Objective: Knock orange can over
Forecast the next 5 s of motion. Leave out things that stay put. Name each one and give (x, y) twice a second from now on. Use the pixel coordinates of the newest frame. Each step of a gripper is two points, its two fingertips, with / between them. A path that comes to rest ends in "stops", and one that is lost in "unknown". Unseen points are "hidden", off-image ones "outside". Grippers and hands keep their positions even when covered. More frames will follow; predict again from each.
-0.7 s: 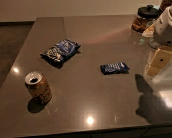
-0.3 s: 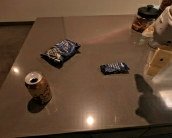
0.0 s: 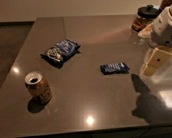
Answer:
orange soda can: (39, 88) (39, 88) (39, 88) (39, 88) (39, 88) (39, 88) (39, 86) (42, 82) (51, 75) (62, 67) (74, 62)
robot gripper: (144, 78)/(139, 34) (122, 80)/(117, 37) (93, 87)/(90, 43) (68, 95)/(65, 49) (52, 100)/(50, 54) (37, 105)/(36, 60) (32, 101)/(33, 66) (35, 92)/(37, 68) (44, 84)/(47, 61) (56, 74)/(59, 53) (68, 71)/(69, 50)

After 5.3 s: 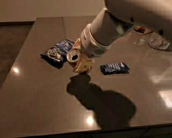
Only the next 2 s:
orange soda can: (79, 61) (81, 63) (84, 65) (84, 69) (85, 71)
robot gripper: (74, 71)/(73, 50) (78, 75)/(73, 53) (83, 78)/(74, 56) (84, 81)/(74, 59) (85, 84)/(74, 63)

